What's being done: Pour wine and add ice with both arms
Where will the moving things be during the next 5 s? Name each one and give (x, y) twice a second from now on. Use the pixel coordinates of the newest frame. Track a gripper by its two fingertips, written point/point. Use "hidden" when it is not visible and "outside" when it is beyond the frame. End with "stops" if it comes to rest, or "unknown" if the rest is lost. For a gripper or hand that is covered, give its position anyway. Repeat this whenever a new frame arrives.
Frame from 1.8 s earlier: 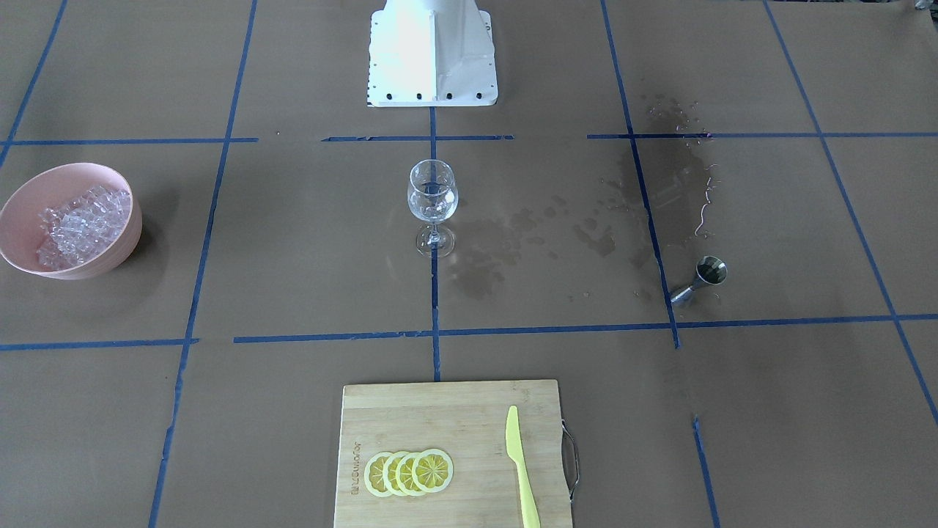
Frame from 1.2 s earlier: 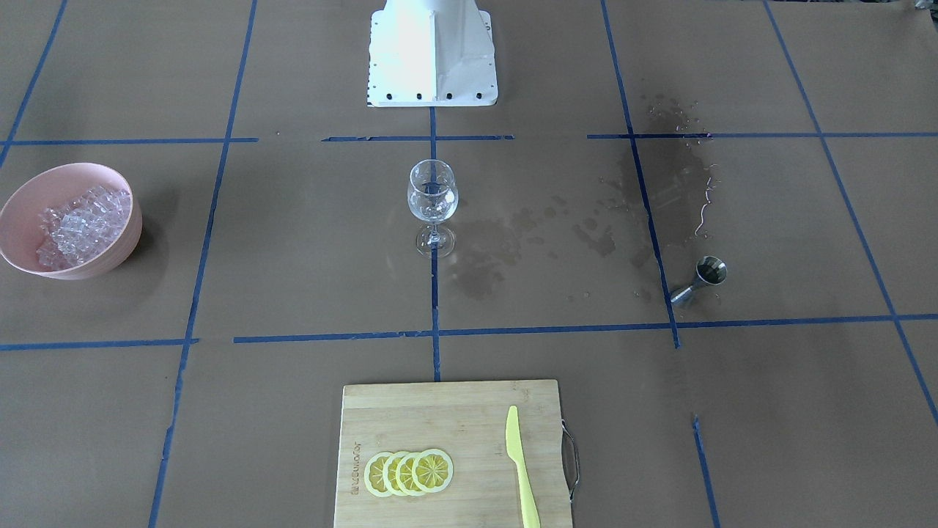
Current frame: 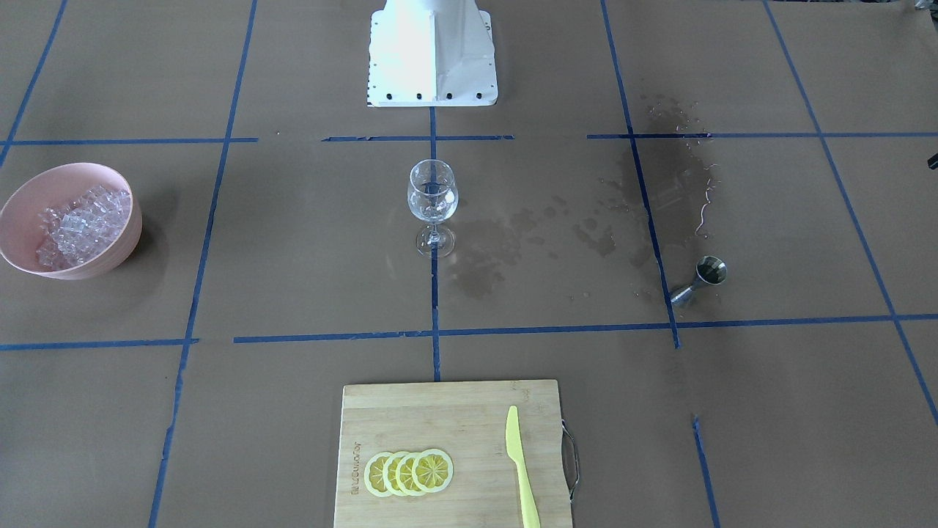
robot's left gripper: outside/(934, 167) outside/(898, 174) (799, 244)/(735, 223) (759, 246)/(697, 235) (783, 263)/(723, 261) (767, 268)/(709, 268) (750, 268)/(695, 268) (740, 271)/(687, 272) (726, 281)/(675, 282) (718, 286)/(674, 287) (707, 290)/(683, 291)

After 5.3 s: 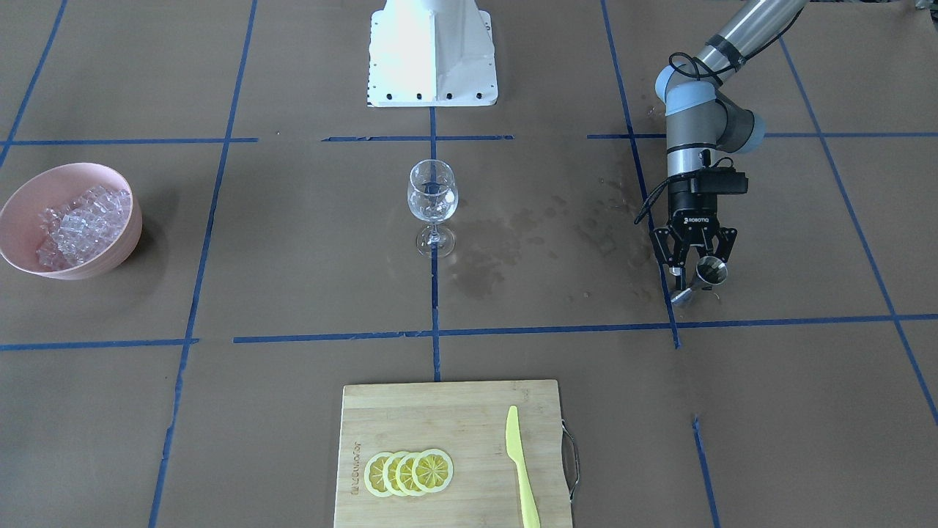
steel double jigger: (699, 279) (699, 278) (699, 277) (691, 261) (677, 240) (636, 208) (594, 180) (548, 169) (503, 159) (497, 170) (494, 173)
robot's left gripper: (707, 290)/(682, 290) (702, 291)/(688, 291) (700, 289)/(689, 289) (693, 276)/(681, 275) (679, 256)/(666, 253) (644, 227)/(630, 223) (596, 198)/(583, 191) (545, 175)/(535, 167) (504, 176)/(497, 168) (496, 190)/(490, 181) (495, 188)/(489, 179)

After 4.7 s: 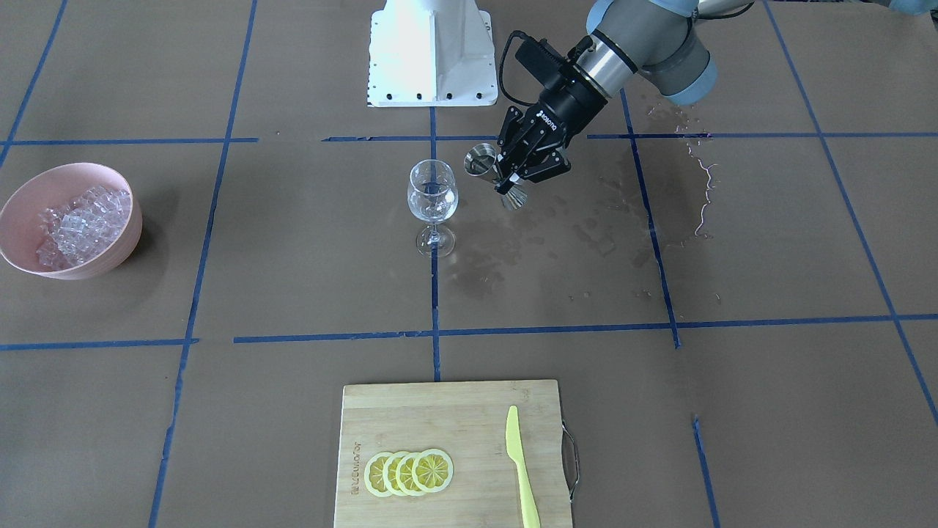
steel double jigger: (495, 175) (493, 172) (491, 170) (488, 169) (482, 169) (481, 169) (484, 169) (484, 165) stops
robot's left gripper: (500, 192)/(493, 183) (490, 188)/(484, 180) (494, 187)/(489, 179) (494, 186)/(490, 178) (490, 186)/(487, 178) (482, 183)/(479, 175) (489, 183)/(487, 176) (489, 175)/(487, 169) stops

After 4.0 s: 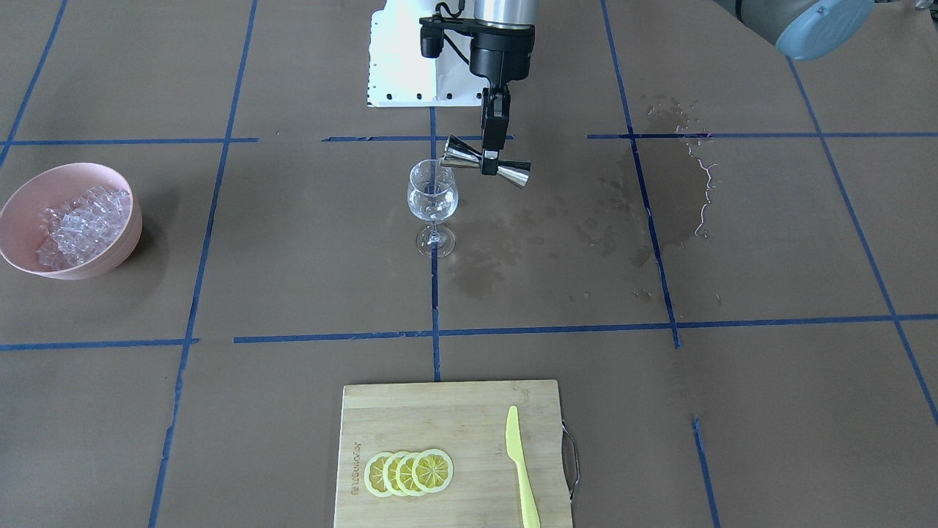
steel double jigger: (485, 161) (484, 160) (482, 159) (481, 155) (484, 143) (504, 136) (565, 143) (625, 150) (672, 167) (715, 187) (739, 201)
robot's left gripper: (490, 175)/(490, 170) (487, 171)/(487, 166) (489, 174)/(490, 169) (483, 170)/(484, 166) (487, 156)/(484, 153) (501, 151)/(493, 146) (560, 160)/(549, 153) (649, 173)/(636, 167) (736, 199)/(722, 195) (755, 211)/(741, 209) (733, 214)/(720, 213)

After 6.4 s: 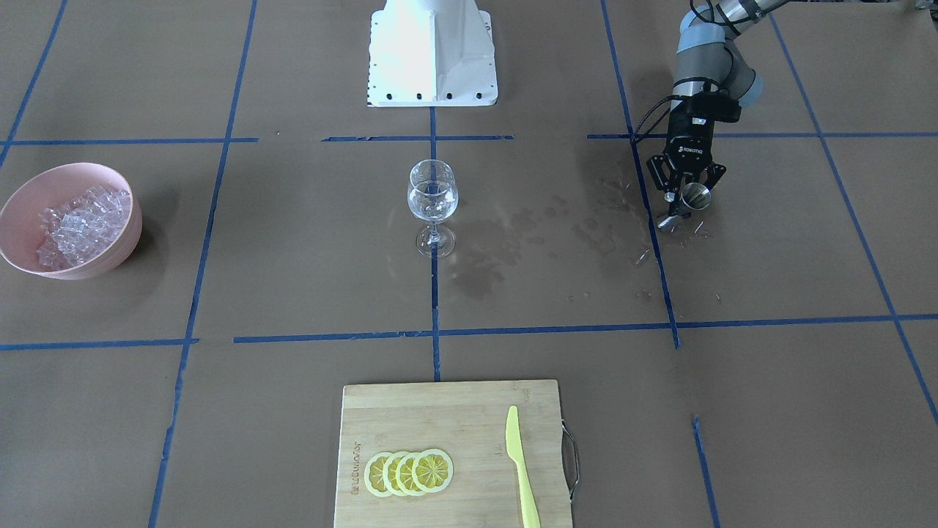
robot's left gripper: (685, 218)/(674, 216) (680, 217)/(669, 215) (680, 218)/(669, 216) (681, 218)/(670, 216) (683, 219)/(671, 217) (691, 218)/(665, 215) (707, 211)/(659, 204) (716, 189)/(664, 178) (734, 181)/(676, 168) (801, 242)/(731, 232) (920, 278)/(838, 267)

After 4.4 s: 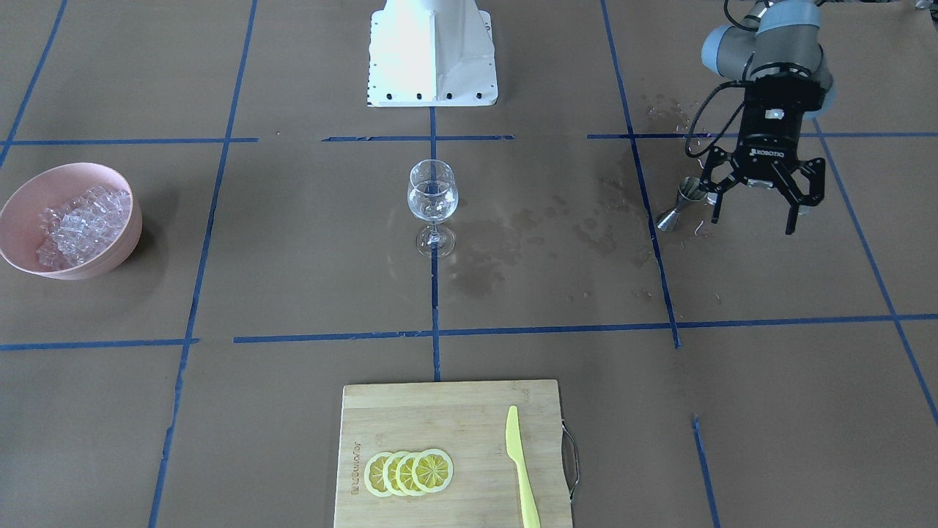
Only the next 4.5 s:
robot's left gripper: (788, 233)/(719, 223) (900, 275)/(820, 264) outside outside outside stops
robot's right gripper: outside outside outside outside outside (26, 198)/outside (68, 196)/(12, 204) (78, 214)/(41, 216) (92, 225)/(57, 228) (89, 227)/(64, 230)

